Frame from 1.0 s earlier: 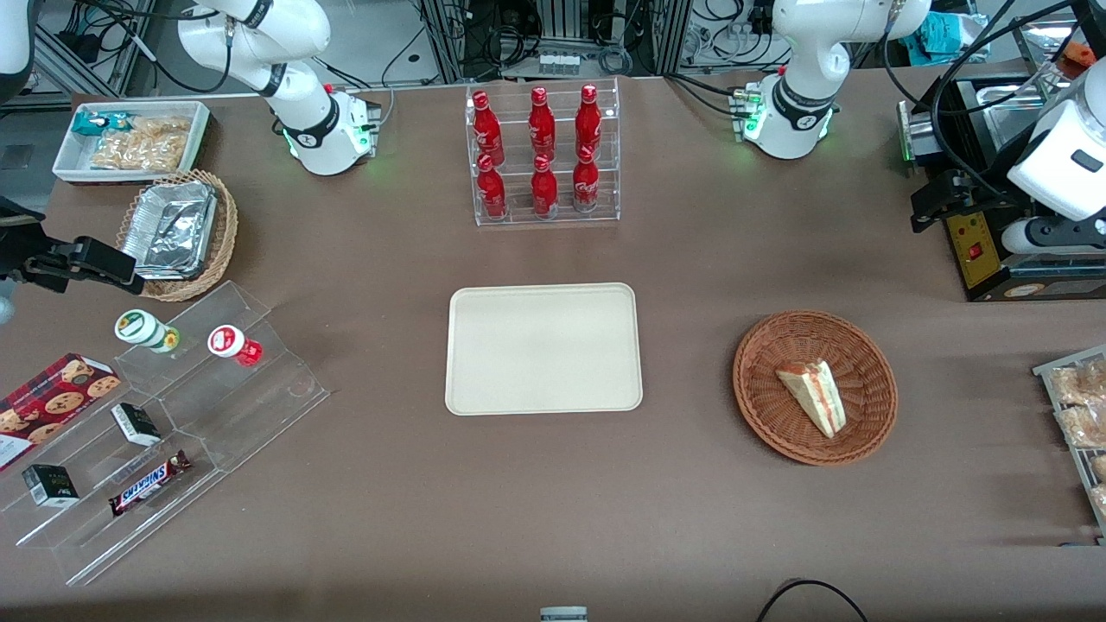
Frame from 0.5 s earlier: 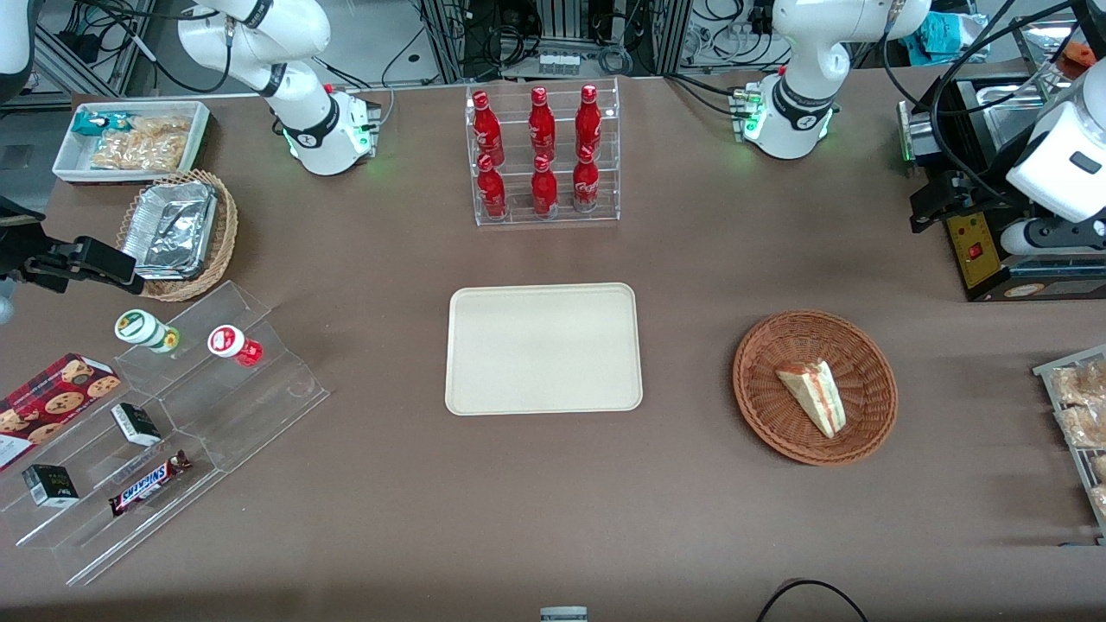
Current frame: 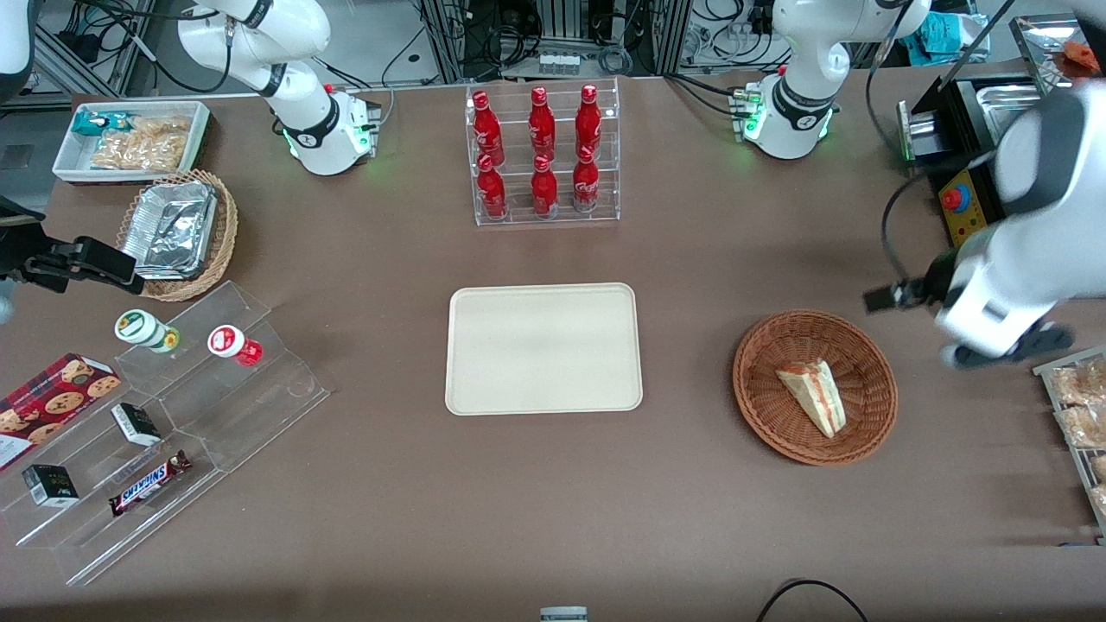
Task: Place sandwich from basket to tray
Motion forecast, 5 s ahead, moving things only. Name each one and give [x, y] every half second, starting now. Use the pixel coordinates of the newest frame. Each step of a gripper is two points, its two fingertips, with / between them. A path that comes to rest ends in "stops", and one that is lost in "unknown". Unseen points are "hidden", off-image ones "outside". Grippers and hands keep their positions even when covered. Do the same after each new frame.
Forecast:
triangular sandwich: [814, 396] [814, 396] [814, 396] [800, 396] [781, 396] hidden hidden hidden [546, 344] stops
gripper: [869, 307]/[930, 294] [813, 392]/[858, 369] [793, 404]/[831, 378] [801, 399]/[816, 388] [716, 380]/[727, 375] [588, 331]/[599, 329] [545, 334]/[557, 333] [526, 336]/[560, 335] [571, 340]/[627, 335] [726, 305]/[787, 302] [847, 262]/[913, 258]

